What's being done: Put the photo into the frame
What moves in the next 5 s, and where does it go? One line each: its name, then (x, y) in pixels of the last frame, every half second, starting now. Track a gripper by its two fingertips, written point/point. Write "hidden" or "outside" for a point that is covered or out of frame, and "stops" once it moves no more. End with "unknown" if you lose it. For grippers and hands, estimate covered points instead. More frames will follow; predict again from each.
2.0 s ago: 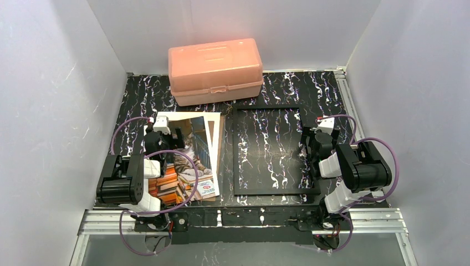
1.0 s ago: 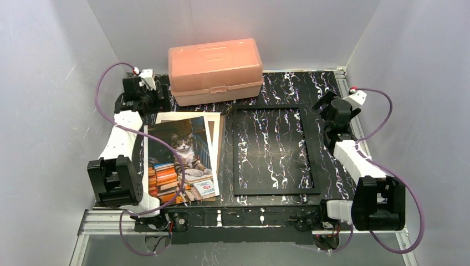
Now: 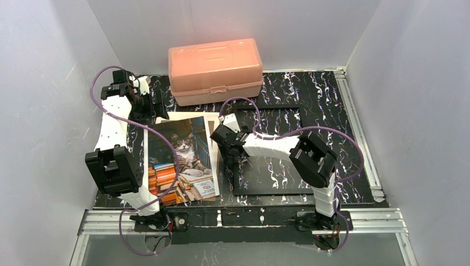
black picture frame: (272, 148) (272, 148) (269, 145) (261, 140) (237, 123) (211, 113) (197, 112) (192, 112) (191, 109) (190, 107) (188, 104)
left gripper: (168, 118)/(153, 122) (169, 120)/(153, 123) (170, 119)/(154, 123) (174, 119)/(156, 124) (185, 120)/(165, 127) (201, 123)/(179, 131) (204, 123)/(187, 132) (205, 124)/(190, 133) (204, 125)/(188, 134) (199, 123)/(183, 133) (198, 124)/(185, 132)
right gripper: (226, 162)/(237, 163) (227, 164)/(237, 164) (229, 163)/(236, 163) (229, 145)/(234, 147) (218, 113)/(223, 119) (200, 93)/(207, 101) (188, 89)/(194, 95) (181, 86)/(187, 92) (180, 84)/(185, 90) (179, 81)/(184, 87) (179, 78)/(184, 84)

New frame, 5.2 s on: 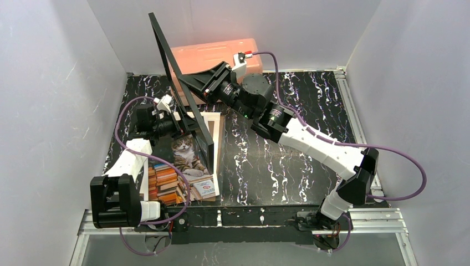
black picture frame: (186, 102) (193, 107) (222, 117) (225, 123) (234, 141) (243, 158) (245, 156) (248, 152) (257, 153) (263, 154) (264, 152)
left gripper: (199, 125)/(189, 132) (195, 130)/(190, 134) (191, 134)/(188, 136) (194, 134)/(191, 137) (202, 140)/(199, 142) (211, 146)/(208, 148) (213, 148)/(210, 150) (215, 149)/(212, 151) (223, 151)/(220, 152) (228, 151)/(226, 153) (224, 141)/(217, 143)
right gripper: (178, 76)/(184, 82) (195, 87)/(199, 92) (232, 93)/(237, 98) (250, 108)/(256, 115) (263, 131)/(268, 136) (275, 153)/(281, 157) (278, 155)/(284, 157) (281, 156)/(287, 157) (289, 155)/(295, 156) (294, 155)/(300, 156) (295, 149)/(302, 151)

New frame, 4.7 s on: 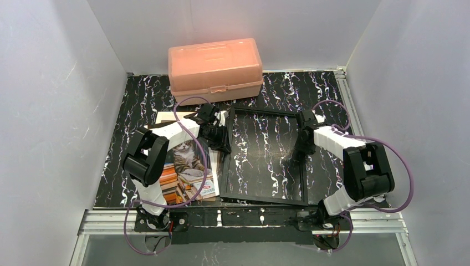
left gripper: (231, 151)/(228, 153) (218, 132)/(207, 135) (201, 118)/(184, 122) (167, 127)/(153, 131) (149, 138)/(141, 141) (148, 149)/(142, 151) stops
right gripper: (296, 155)/(302, 157) (295, 144)/(301, 146) (283, 137)/(291, 140) (228, 148)/(235, 148) (206, 154)/(214, 156) (213, 152)/(222, 156) (214, 150)/(225, 155) (210, 149)/(223, 155) (208, 146)/(222, 153) (212, 149)/(225, 155) (212, 150)/(224, 156)

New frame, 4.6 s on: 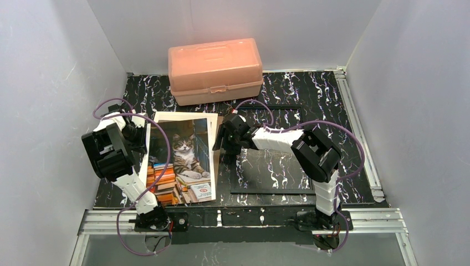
clear plastic sheet: (182, 157) (182, 156) (183, 156) (183, 155) (183, 154) (183, 153) (184, 152) (184, 151) (186, 147) (204, 135) (229, 126)
left gripper: (147, 152)/(143, 154) (147, 152)/(143, 154) (147, 152)/(143, 154) (147, 152)/(143, 154) (147, 152)/(143, 154) (147, 152)/(144, 154) (148, 152)/(145, 154) (149, 152)/(145, 154) (151, 152)/(147, 154) (152, 152)/(148, 154) (160, 143)/(152, 145)
right gripper: (214, 150)/(225, 156) (211, 150)/(224, 155) (208, 150)/(222, 155) (205, 149)/(218, 154) (201, 147)/(213, 152) (204, 146)/(210, 150) (206, 144)/(209, 147) (207, 144)/(209, 145) (209, 138)/(211, 140) (228, 123)/(230, 125) (247, 112)/(250, 114)

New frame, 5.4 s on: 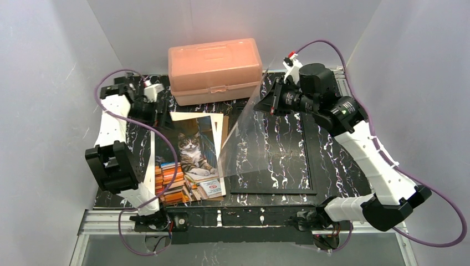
clear plastic sheet: (245, 125) (255, 127) (263, 142) (264, 141) (264, 141) (267, 142) (268, 143) (267, 142) (265, 141) stops
left gripper: (174, 127)/(159, 131) (197, 134)/(180, 137) (204, 140)/(189, 139) (213, 146)/(201, 144) (220, 151)/(212, 148) (222, 152)/(216, 150) (224, 154)/(219, 153) stops
right gripper: (253, 108)/(256, 110) (270, 118)/(273, 120) (284, 134)/(287, 136) (287, 134)/(290, 136) (287, 134)/(290, 135) (290, 136)/(293, 137) (289, 138)/(292, 140) (287, 135)/(290, 137) (285, 132)/(288, 134) (284, 130)/(286, 131) (281, 131)/(283, 133)

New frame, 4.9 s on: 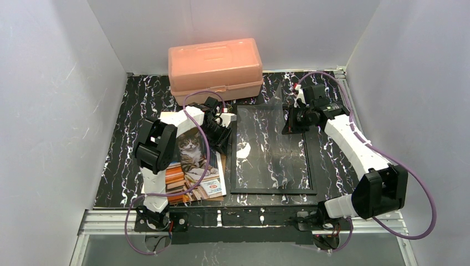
clear plastic sheet: (263, 141) (259, 137) (259, 130) (258, 132) (259, 132) (260, 133) (261, 134) (260, 134) (258, 134) stops
right gripper: (282, 132)/(284, 134) (274, 124)/(276, 126) (270, 113)/(273, 116) (270, 117)/(272, 119) (272, 118)/(274, 120) (278, 119)/(280, 121) (283, 121)/(285, 123) (279, 121)/(281, 122) (276, 120)/(278, 122) (274, 118)/(276, 120) (273, 115)/(275, 117)

